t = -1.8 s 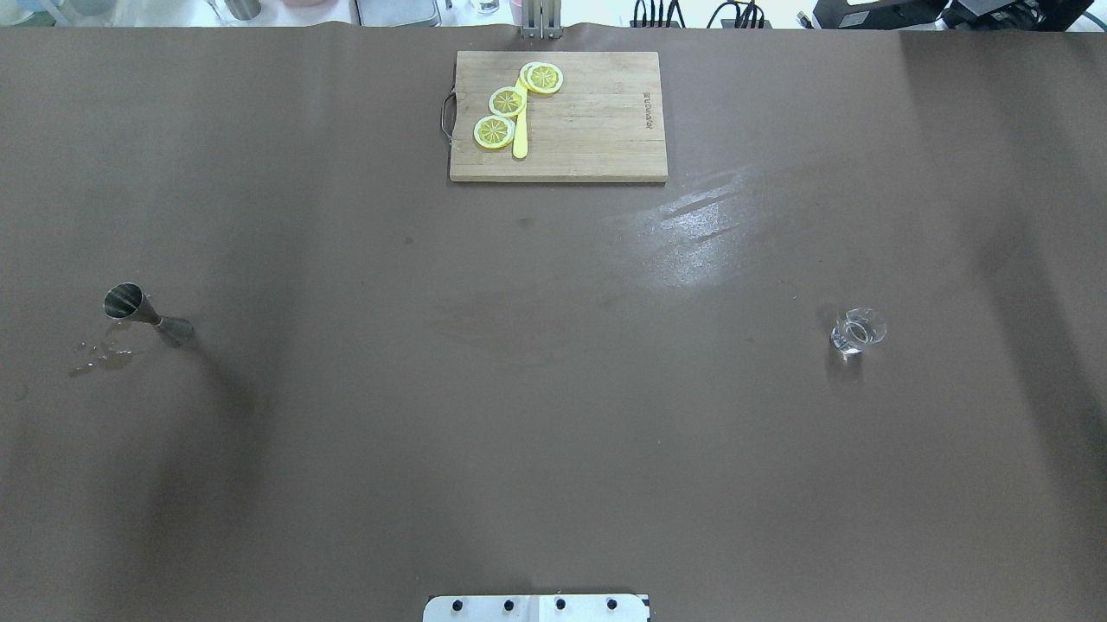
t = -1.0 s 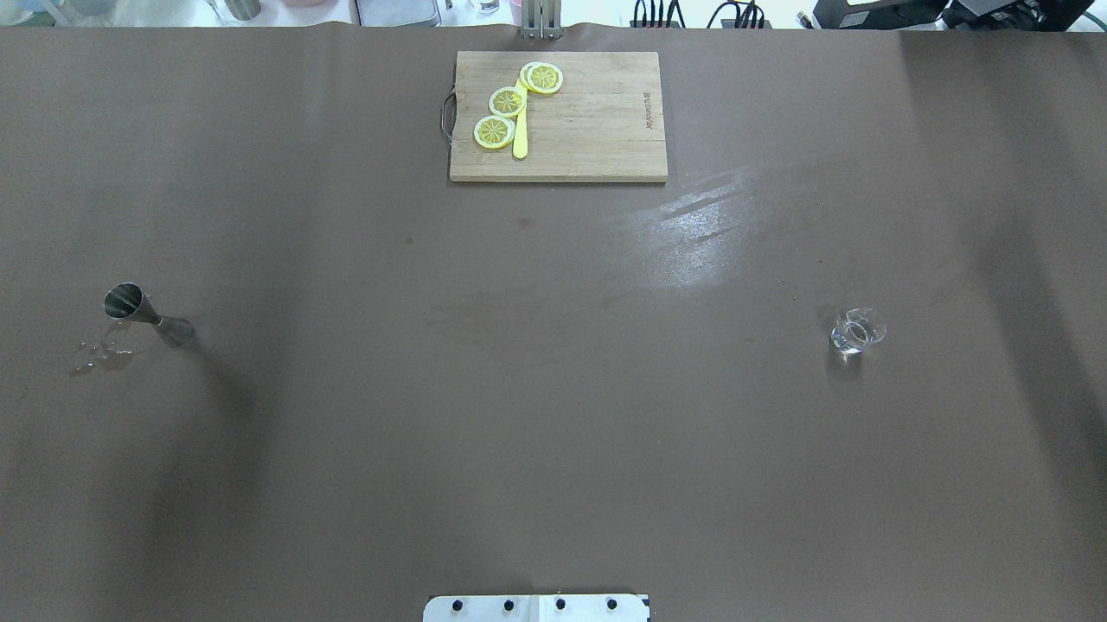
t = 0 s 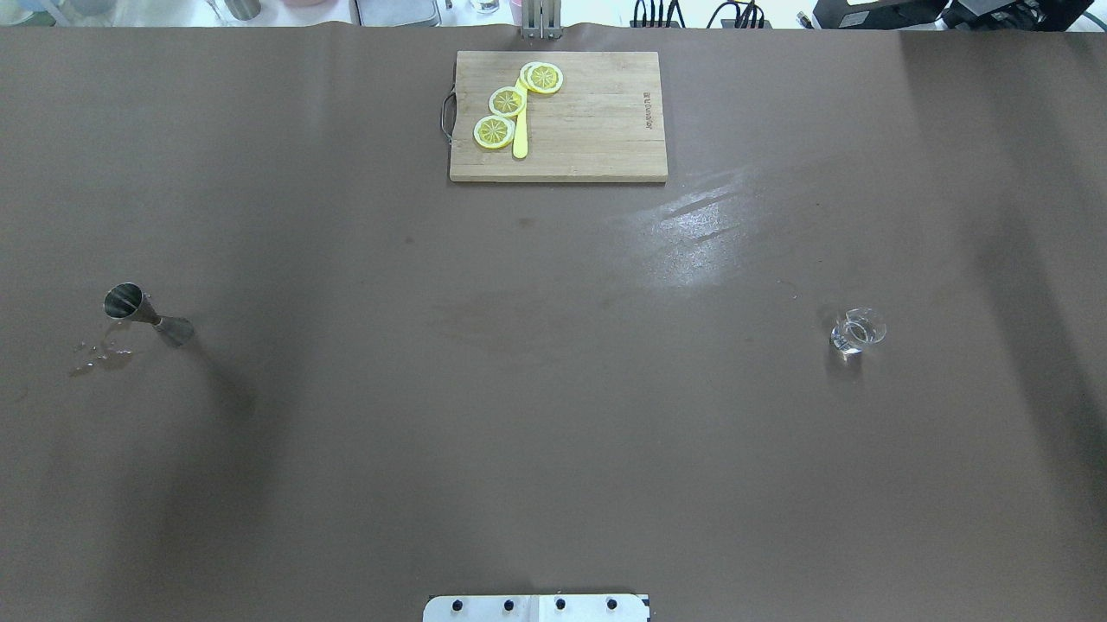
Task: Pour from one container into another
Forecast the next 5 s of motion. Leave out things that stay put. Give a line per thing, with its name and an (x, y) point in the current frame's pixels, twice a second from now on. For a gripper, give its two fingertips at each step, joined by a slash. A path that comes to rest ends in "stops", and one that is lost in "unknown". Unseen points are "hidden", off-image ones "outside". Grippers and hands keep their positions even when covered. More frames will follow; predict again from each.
robot's left gripper: outside outside outside outside outside outside outside/(18, 126) outside/(57, 183) (4, 204)/(76, 209) (30, 229)/(100, 235) (71, 256)/(138, 260)
robot's right gripper: outside outside outside outside outside (1089, 225)/outside (1026, 264)/(1060, 221) (960, 301)/(994, 259) (926, 307)/(959, 267) (911, 328)/(940, 285) (919, 345)/(943, 300)

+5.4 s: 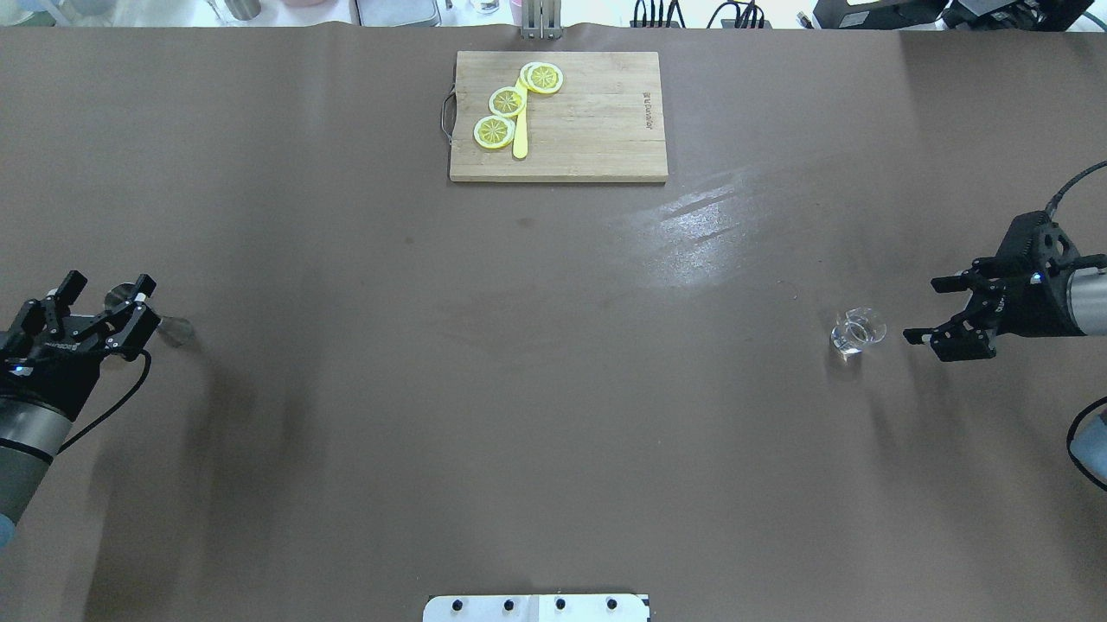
small clear glass cup: (858, 332) (858, 332) (858, 332) (858, 332) (858, 332) (858, 332) (858, 332) (859, 332) (865, 327) (860, 312) (825, 275)
robot's left gripper: (85, 274)/(150, 278) (95, 292)/(160, 296) (92, 300)/(157, 303) (93, 308)/(156, 311) (98, 312)/(160, 313) (109, 312)/(172, 311) (122, 310)/(177, 308) (133, 306)/(183, 304) (138, 302)/(179, 301) (150, 299)/(167, 298) (153, 296)/(168, 295)
robot's right gripper: (903, 335)/(928, 289) (868, 341)/(894, 295) (856, 347)/(883, 301) (844, 357)/(872, 312) (830, 353)/(855, 312) (831, 351)/(852, 317) (834, 351)/(853, 318) (834, 346)/(848, 322) (839, 343)/(853, 318) (847, 331)/(856, 302) (801, 294)/(807, 264)

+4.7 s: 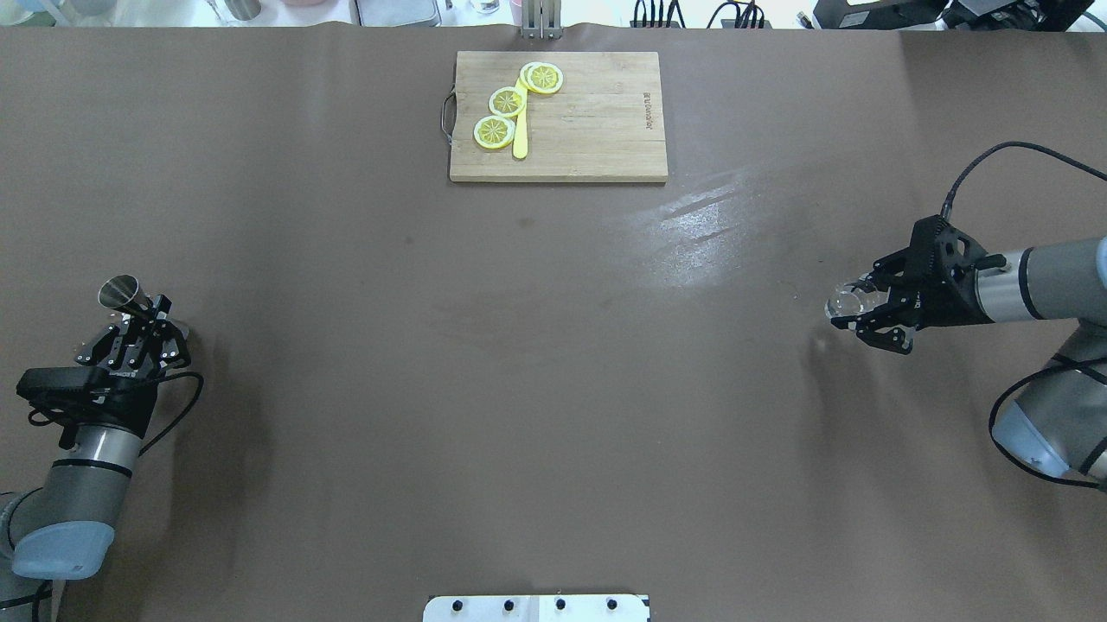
steel jigger: (144, 309) (140, 305) (128, 295) (133, 293) (153, 290) (221, 286) (298, 265) (378, 245) (454, 233) (529, 222) (600, 220)
small clear glass cup: (851, 304) (807, 256) (805, 230) (820, 201) (832, 168) (822, 148) (829, 125) (829, 123) (780, 151) (721, 185) (683, 232)
robot's left gripper: (151, 298)/(166, 298) (154, 293)/(168, 292) (141, 282)/(156, 281) (146, 279)/(161, 278) (164, 275)/(181, 278) (239, 279)/(255, 284) (311, 260)/(326, 269) (386, 248)/(396, 262) (469, 227)/(476, 241) (533, 229)/(537, 243) (599, 233)/(602, 247)
robot's right gripper: (832, 321)/(840, 292) (787, 277)/(792, 247) (787, 255)/(792, 226) (802, 229)/(807, 200) (813, 198)/(819, 169) (802, 182)/(809, 153) (811, 154)/(821, 125) (816, 150)/(827, 120) (766, 158)/(775, 127) (699, 208)/(704, 174) (674, 265)/(675, 231)

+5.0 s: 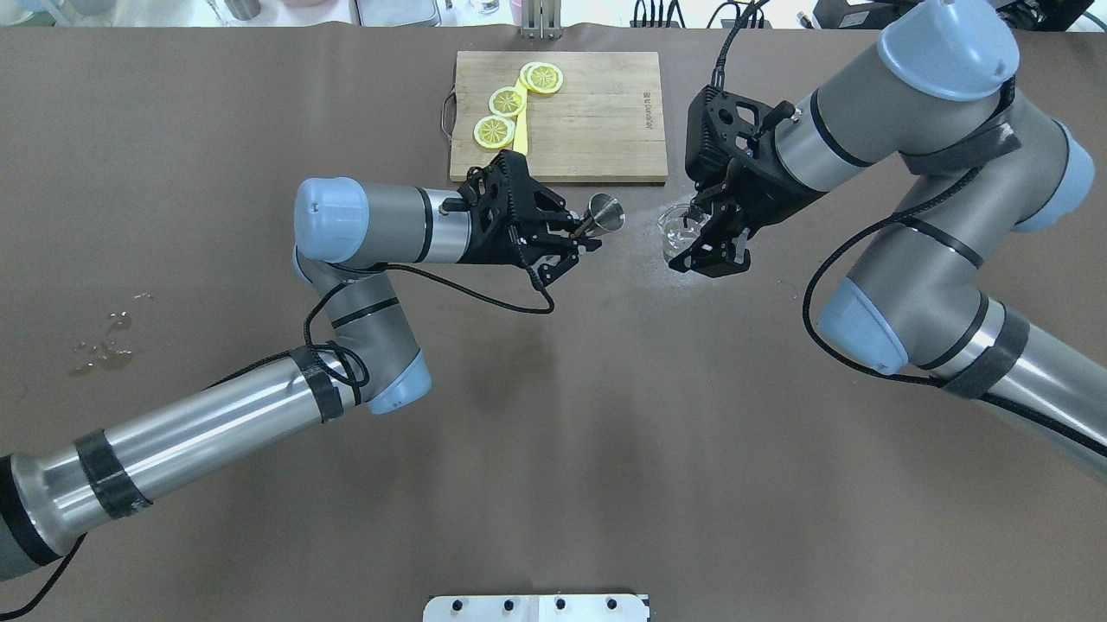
steel jigger: (598, 219) (629, 233) (633, 240) stops
small clear glass cup: (683, 232) (685, 238) (696, 239) (707, 252) (718, 255) (712, 244) (693, 227) (679, 219) (673, 218) (667, 222) hidden
robot's left gripper: (595, 232)/(598, 247) (628, 246)/(631, 261) (632, 253)/(635, 268) stops
robot's right gripper: (674, 263)/(676, 229) (676, 270)/(678, 236) (687, 275)/(688, 240) (701, 288)/(699, 253) (721, 299)/(717, 261) (714, 282)/(711, 246) (697, 266)/(695, 230) (687, 259)/(684, 224) (685, 255)/(682, 221) (682, 260)/(677, 226) (686, 269)/(680, 236)

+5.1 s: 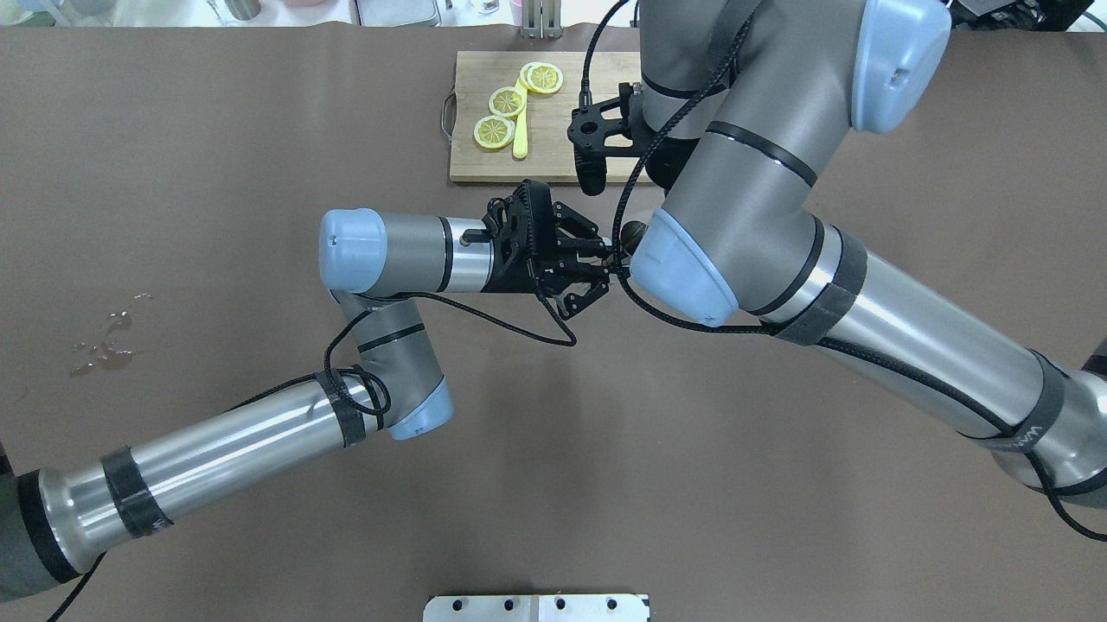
steel jigger: (630, 244) hidden hidden hidden hidden hidden (633, 263) (628, 266) (625, 259) (574, 258) (502, 266)
small clear glass cup: hidden hidden hidden hidden hidden hidden (688, 237) (741, 232) (786, 220) (839, 223) (900, 220)
robot's left gripper: (630, 258)/(633, 273) (630, 258)/(633, 273) (632, 260)/(634, 275) (632, 262)/(635, 277) (633, 265)/(636, 281) (636, 270)/(639, 286) (636, 274)/(639, 290) (631, 277)/(633, 293) (629, 270)/(632, 285) (589, 263)/(593, 279) (517, 270)/(521, 286)
robot's right gripper: (685, 270)/(678, 238) (684, 269)/(676, 238) (682, 264)/(673, 233) (684, 261)/(675, 230) (688, 260)/(679, 228) (687, 262)/(679, 229) (703, 266)/(695, 232) (754, 271)/(745, 233) (791, 260)/(782, 221) (824, 258)/(821, 221) (884, 248)/(889, 213)

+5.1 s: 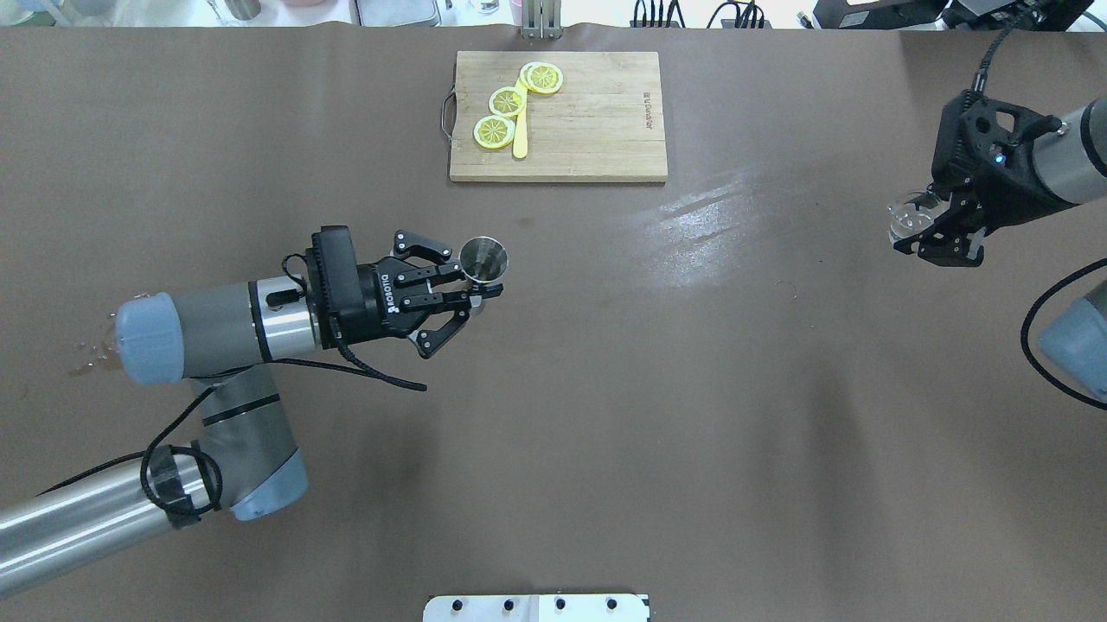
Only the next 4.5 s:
steel jigger: (483, 270) (362, 276) (288, 245) (235, 222) (207, 219) (203, 227) (198, 235) (190, 242) (177, 250) (174, 256)
small clear glass cup: (915, 218) (946, 238) (961, 254) (971, 265) (974, 276) (973, 283) (972, 291) stops
robot's left gripper: (496, 272)/(501, 288) (386, 271)/(395, 287) (313, 231)/(326, 244) (239, 203)/(257, 211) (222, 206)/(241, 211) (208, 213)/(227, 214) (202, 226)/(220, 225) (191, 236)/(208, 233) (172, 243)/(188, 239) (170, 249)/(185, 244)
robot's right gripper: (895, 248)/(902, 213) (921, 261)/(934, 232) (934, 272)/(949, 248) (947, 277)/(962, 253) (944, 292)/(959, 268) (942, 304)/(956, 280) (945, 310)/(959, 285) (945, 322)/(971, 276) (960, 336)/(983, 289) (995, 346)/(1016, 298)

